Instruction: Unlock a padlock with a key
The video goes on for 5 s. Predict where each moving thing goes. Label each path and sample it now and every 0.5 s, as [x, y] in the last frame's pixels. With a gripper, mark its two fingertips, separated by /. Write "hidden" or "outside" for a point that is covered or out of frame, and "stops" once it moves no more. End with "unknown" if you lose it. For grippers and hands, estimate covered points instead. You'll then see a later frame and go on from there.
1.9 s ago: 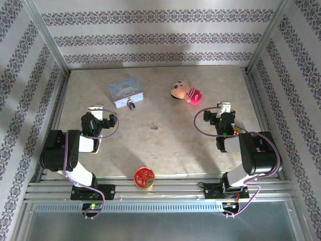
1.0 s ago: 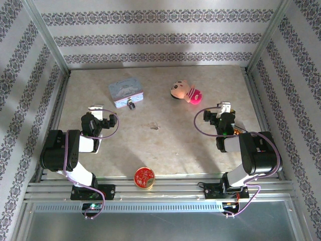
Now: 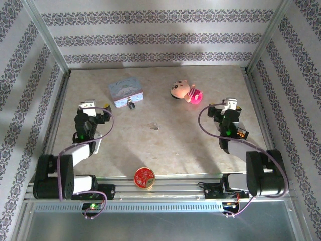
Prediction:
small silver key on a ring: [155, 127] [155, 127] [155, 127] [155, 127] [155, 127] [155, 128] [153, 129] [152, 129] [153, 126] [153, 121] [151, 116]
robot's left gripper: [90, 104]/[107, 104] [94, 107]/[109, 103] [114, 113]/[127, 109] [115, 110]/[128, 106] [114, 110]/[128, 106] [114, 110]/[128, 106] [114, 111]/[128, 106] [118, 112]/[130, 109] [130, 118]/[139, 120] [140, 119]/[146, 123] [148, 117]/[153, 123]
robot's right gripper: [213, 103]/[232, 106] [205, 101]/[219, 103] [174, 119]/[182, 120] [160, 123]/[165, 125] [155, 126]/[159, 127] [155, 127]/[158, 128] [156, 127]/[157, 128] [153, 125]/[153, 125] [153, 123]/[153, 123] [154, 115]/[154, 115] [151, 114]/[151, 114]

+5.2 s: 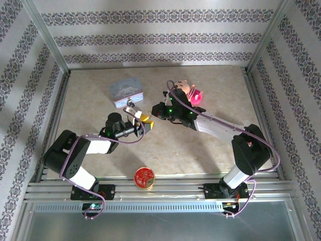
small silver key on a ring: [150, 114] [150, 114] [150, 114] [153, 116] [157, 118] [165, 117] [169, 115] [167, 115] [167, 115] stops
robot's left gripper: [150, 117]/[154, 122] [151, 116]/[155, 120] [154, 116]/[155, 117] [152, 117]/[152, 117] [153, 117]/[153, 118] [163, 113]/[163, 113] [167, 110]/[167, 110] stops
robot's right gripper: [151, 111]/[151, 111] [150, 111]/[150, 111] [149, 110]/[149, 110] [150, 111]/[150, 111] [162, 106]/[167, 108] [173, 108]/[179, 109] [169, 114]/[173, 114] [167, 114]/[169, 114] [167, 113]/[168, 113] stops

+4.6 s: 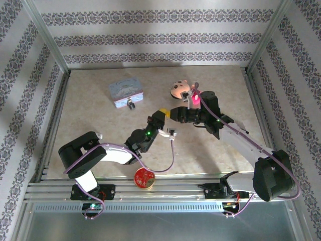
small silver key on a ring: [167, 114] [169, 112] [171, 110] [172, 109] [171, 109] [169, 111] [168, 113] [168, 114] [166, 114] [166, 117] [166, 120]
small black padlock: [131, 105] [131, 105] [131, 105] [131, 105] [131, 105] [131, 105] [131, 105] [131, 106] [133, 110] [139, 118] [142, 123]
light blue tin box: [126, 92] [126, 92] [126, 92] [126, 92] [126, 92] [126, 92] [126, 92] [127, 94] [127, 99] [132, 108] [135, 112]
robot's left gripper: [166, 110]/[166, 110] [165, 110]/[165, 110] [153, 102]/[160, 111] [118, 88]/[138, 98] [114, 79]/[132, 82] [115, 77]/[130, 74] [115, 72]/[128, 69] [119, 78]/[127, 76] [120, 85]/[127, 83] [127, 93]/[133, 91] [135, 94]/[141, 92]
robot's right gripper: [166, 114]/[167, 114] [166, 113]/[166, 113] [170, 110]/[170, 110] [172, 108]/[172, 108] [172, 108]/[172, 108] [170, 110]/[170, 110] [168, 111]/[168, 111] [167, 113]/[167, 113] [167, 113]/[167, 113] [166, 116]/[166, 116] [166, 119]/[166, 119]

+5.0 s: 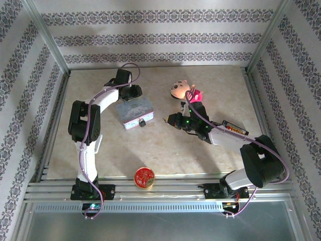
small silver key on a ring: [166, 120] [171, 120] [176, 120] [177, 120] [178, 121] [178, 121] [177, 122] [172, 127] [165, 132] [159, 132] [156, 134]
small black padlock: [142, 123] [142, 123] [142, 123] hidden hidden hidden hidden hidden hidden hidden [149, 129]
robot's left gripper: [135, 94]/[141, 92] [125, 86]/[136, 83] [131, 119]/[145, 115] [139, 130]/[149, 127] [139, 124]/[149, 121] [139, 122]/[147, 119] [139, 123]/[147, 121] [141, 123]/[146, 121] [147, 126]/[151, 124] stops
robot's right gripper: [166, 119]/[166, 119] [167, 119]/[167, 119] [177, 119]/[177, 119] [178, 119]/[178, 119] [179, 120]/[179, 120] [178, 120]/[178, 120] [178, 120]/[178, 120] [174, 122]/[174, 122] [163, 133]/[163, 133] [160, 132]/[160, 132] [157, 133]/[157, 133]

